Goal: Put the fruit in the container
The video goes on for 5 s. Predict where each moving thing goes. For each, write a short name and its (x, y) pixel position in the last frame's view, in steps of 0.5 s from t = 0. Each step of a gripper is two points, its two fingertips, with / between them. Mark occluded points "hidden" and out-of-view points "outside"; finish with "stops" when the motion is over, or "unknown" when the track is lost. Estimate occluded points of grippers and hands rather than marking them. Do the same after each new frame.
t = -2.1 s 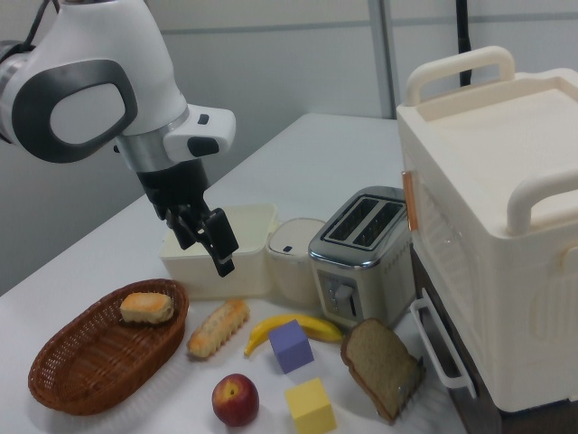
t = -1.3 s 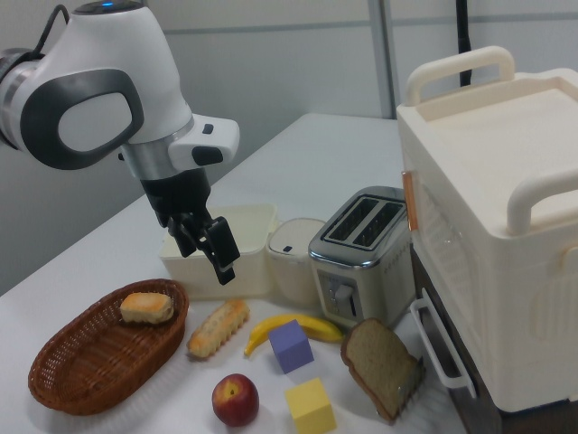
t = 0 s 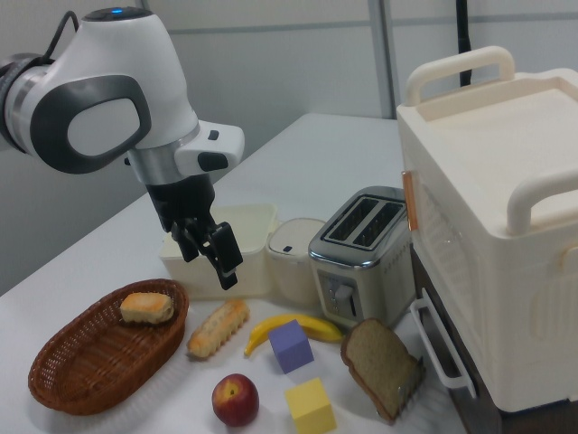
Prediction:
gripper: (230, 285)/(195, 260) (230, 299)/(196, 274) (231, 309)/(198, 283) (223, 330)/(194, 304) (235, 355)/(206, 328) (248, 383)/(218, 359) (249, 392)/(218, 369) (250, 393)/(218, 372) (254, 389)/(222, 368) (256, 392)/(224, 371) (258, 397)/(227, 375)

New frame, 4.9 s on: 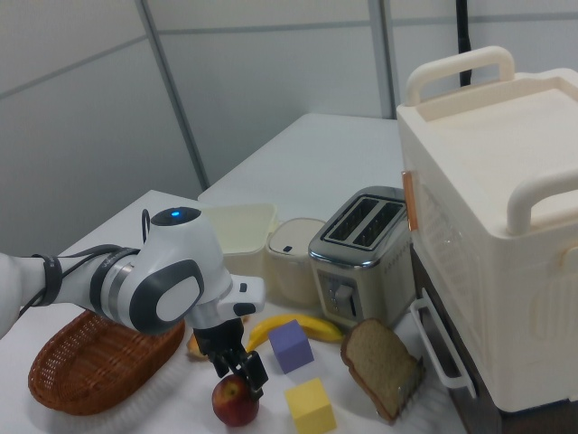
red peach: (236, 400) (236, 400) (236, 400) (236, 402) (238, 400) (243, 388) (238, 337) (226, 254) (228, 237) (232, 224) (233, 218)
gripper: (257, 397)/(226, 376) (258, 393)/(227, 371) (259, 388)/(228, 366) (254, 406)/(223, 383) (251, 415)/(221, 393) (251, 414)/(225, 394) (263, 330)/(236, 314) (237, 257)/(213, 243) (245, 234)/(222, 222) (251, 230)/(229, 218) (235, 225)/(214, 215)

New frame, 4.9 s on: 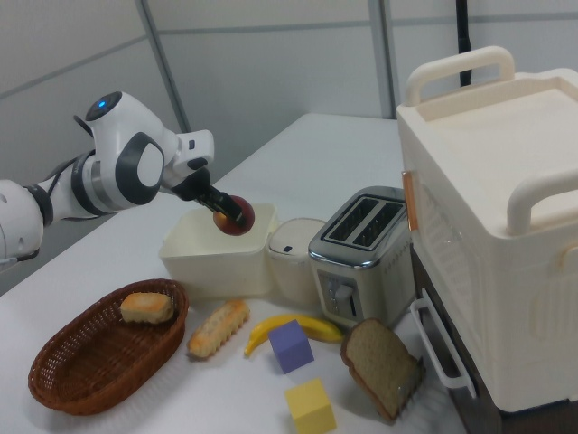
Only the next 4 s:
red peach: (234, 215) (229, 225) (225, 236) (225, 241) (223, 244) (219, 248) stops
gripper: (243, 221)/(221, 211) (232, 235)/(210, 226) (232, 240)/(211, 232) (234, 245)/(213, 238) (236, 249)/(211, 240) (238, 242)/(213, 233) (227, 223)/(201, 212) (234, 251)/(208, 230) (248, 279)/(222, 253)

